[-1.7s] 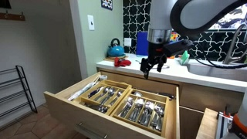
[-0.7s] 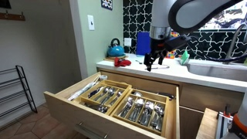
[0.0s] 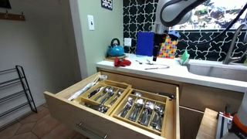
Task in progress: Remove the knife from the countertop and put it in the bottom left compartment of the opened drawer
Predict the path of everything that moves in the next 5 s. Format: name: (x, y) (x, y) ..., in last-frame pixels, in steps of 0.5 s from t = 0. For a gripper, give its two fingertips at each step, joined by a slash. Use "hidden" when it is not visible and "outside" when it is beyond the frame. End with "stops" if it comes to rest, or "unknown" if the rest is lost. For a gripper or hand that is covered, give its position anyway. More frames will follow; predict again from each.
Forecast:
silver table knife: (157, 68) (157, 68) (157, 68) (157, 68) (157, 68) (157, 68) (157, 68) (155, 68) (152, 66) (150, 65) (140, 70)
gripper: (157, 56)/(154, 61) (160, 55)/(159, 60) (160, 55)/(159, 60) (164, 59)/(164, 63) (165, 63)/(166, 67) (163, 65)/(164, 68) (161, 67)/(162, 69) (160, 68)/(161, 69) (158, 66)/(158, 67) (153, 64)/(153, 64) (141, 71)/(139, 72)

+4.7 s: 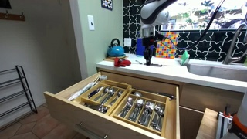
silver table knife: (149, 64) (136, 73) (123, 81) (113, 88) (105, 95) (98, 101) (96, 103) (94, 104) stops
gripper: (149, 65)/(149, 65) (135, 76)/(133, 77) (121, 85)/(119, 87) (119, 86)/(117, 87) (112, 90)/(110, 91) (103, 101)/(102, 102) (100, 101)/(98, 103) (97, 103)/(96, 104) (96, 103)/(94, 105) (95, 100)/(89, 106) (93, 87)/(84, 94)

